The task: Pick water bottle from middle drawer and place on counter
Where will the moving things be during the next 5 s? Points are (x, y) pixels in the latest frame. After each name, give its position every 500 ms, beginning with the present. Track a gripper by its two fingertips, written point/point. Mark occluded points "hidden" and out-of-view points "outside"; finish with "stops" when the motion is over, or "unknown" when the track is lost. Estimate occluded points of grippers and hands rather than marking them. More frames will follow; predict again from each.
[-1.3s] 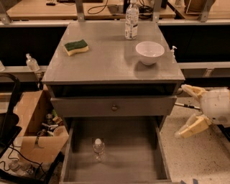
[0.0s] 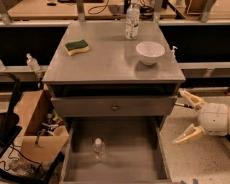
clear water bottle: (99, 149) (99, 149) (99, 149) (99, 149) (99, 149) (99, 149) (99, 149) (97, 148) (95, 151) (94, 152) (99, 139)
white gripper with yellow fingers: (180, 91)/(173, 143) (161, 103)/(155, 149) (142, 114)/(137, 155) (134, 118)/(130, 158) (125, 122)/(123, 161) (118, 123)/(116, 160) (106, 127)/(105, 157) (97, 134)/(96, 153) (95, 140)/(93, 155) (94, 141)/(92, 156) (99, 126)/(96, 142)

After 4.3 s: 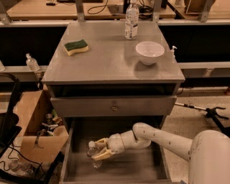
clear water bottle: (94, 155) (97, 144) (105, 127) (111, 100) (118, 72) (117, 63) (116, 53) (106, 40) (100, 36) (98, 38) (96, 42)
white gripper with yellow fingers: (93, 144)/(92, 158) (97, 132)/(94, 148) (104, 115)/(100, 130) (111, 88)/(105, 101) (119, 60)/(110, 72) (118, 52)/(109, 62) (117, 43)/(107, 52) (107, 30)/(98, 38) (101, 27)/(92, 35) (99, 29)/(91, 36) (98, 34)/(89, 40)

